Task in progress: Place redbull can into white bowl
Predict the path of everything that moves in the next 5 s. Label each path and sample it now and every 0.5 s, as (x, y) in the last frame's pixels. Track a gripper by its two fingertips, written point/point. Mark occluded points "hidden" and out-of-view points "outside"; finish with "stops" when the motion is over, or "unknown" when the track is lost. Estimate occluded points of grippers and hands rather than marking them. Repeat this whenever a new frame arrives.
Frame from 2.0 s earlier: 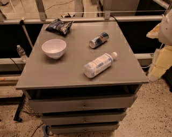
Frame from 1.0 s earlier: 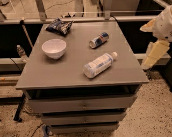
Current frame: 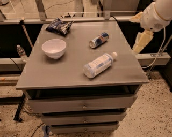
robot gripper with yellow fingers: (130, 20)/(134, 53) (123, 16)/(128, 48) (115, 15)/(121, 45) (110, 16)/(115, 44) (106, 17)/(109, 44) (103, 21)/(104, 46) (100, 24)/(101, 48) (100, 25)/(100, 48) (100, 26)/(99, 49) (98, 30)/(98, 49) (96, 34)/(96, 47)

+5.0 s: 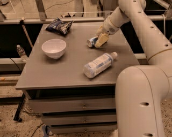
Red Bull can: (97, 41) (96, 40) (94, 38) (91, 35) (88, 32) (81, 29) (77, 29) (68, 29) (59, 31) (51, 33) (48, 33)
robot gripper with yellow fingers: (96, 34)/(96, 47) (96, 35)/(95, 45) (94, 33)/(93, 42) (91, 30)/(90, 39) (88, 27)/(88, 36) (81, 24)/(82, 34) (76, 24)/(78, 34) (67, 23)/(72, 34) (57, 25)/(64, 35) (49, 27)/(57, 37) (46, 28)/(55, 37)

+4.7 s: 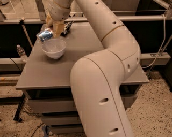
Red Bull can: (49, 33) (48, 34) (50, 34) (52, 35) (55, 36) (55, 37) (55, 37) (54, 38) (55, 43) (55, 43) (56, 44)
robot gripper with yellow fingers: (47, 28)/(55, 37) (46, 28)/(54, 38) (48, 29)/(56, 38) (50, 30)/(58, 39) (53, 31)/(61, 40) (53, 31)/(61, 41) (54, 31)/(61, 41) (53, 32)/(61, 42) (51, 32)/(61, 44) (54, 29)/(67, 46) (58, 25)/(73, 48)

